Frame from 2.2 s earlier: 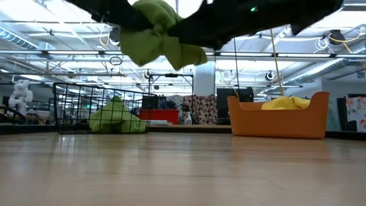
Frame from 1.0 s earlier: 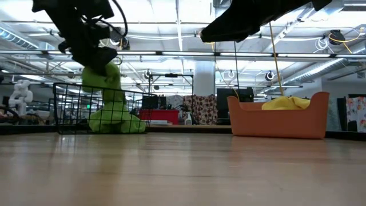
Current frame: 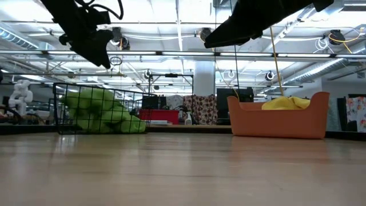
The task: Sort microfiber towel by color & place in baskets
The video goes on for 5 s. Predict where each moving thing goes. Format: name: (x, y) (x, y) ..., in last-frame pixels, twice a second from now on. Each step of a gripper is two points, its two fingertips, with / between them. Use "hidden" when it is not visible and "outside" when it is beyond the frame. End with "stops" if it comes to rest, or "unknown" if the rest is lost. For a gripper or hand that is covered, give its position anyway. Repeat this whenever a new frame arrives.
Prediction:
green microfiber towel: (89, 106) (84, 114) stops
robot's left gripper: (100, 65)/(109, 67) (112, 53)/(120, 55) (141, 22)/(144, 19) (150, 20)/(150, 20) (151, 42)/(151, 42) (136, 54)/(136, 54) (120, 58)/(120, 58) (112, 68)/(112, 68) (109, 66)/(109, 66) (106, 62)/(106, 62) (104, 61)/(104, 61)
robot's right gripper: (206, 52)/(205, 55) (206, 52)/(206, 53) (212, 34)/(212, 35) (220, 42)/(220, 42) (219, 60)/(219, 60) (225, 72)/(225, 72) (249, 72)/(249, 72) (260, 76)/(260, 76) (266, 78)/(266, 78) (272, 76)/(272, 76) (280, 69)/(280, 69)

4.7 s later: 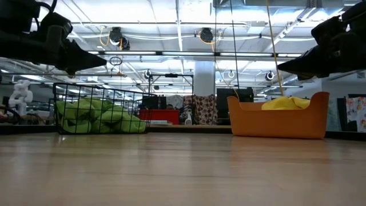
robot's left gripper: (106, 62)/(106, 62) (102, 59)/(102, 59) (97, 59)/(97, 59) (93, 55)/(93, 55) (84, 36)/(84, 36) (88, 47)/(88, 47) (89, 54)/(89, 54) (89, 55)/(89, 55) (89, 55)/(89, 55) (88, 45)/(88, 45) (90, 48)/(90, 48)
robot's right gripper: (275, 75)/(275, 75) (281, 65)/(281, 65) (282, 64)/(282, 64) (284, 64)/(284, 64) (284, 64)/(284, 64) (284, 64)/(284, 64) (286, 64)/(286, 64) (290, 61)/(290, 61) stops

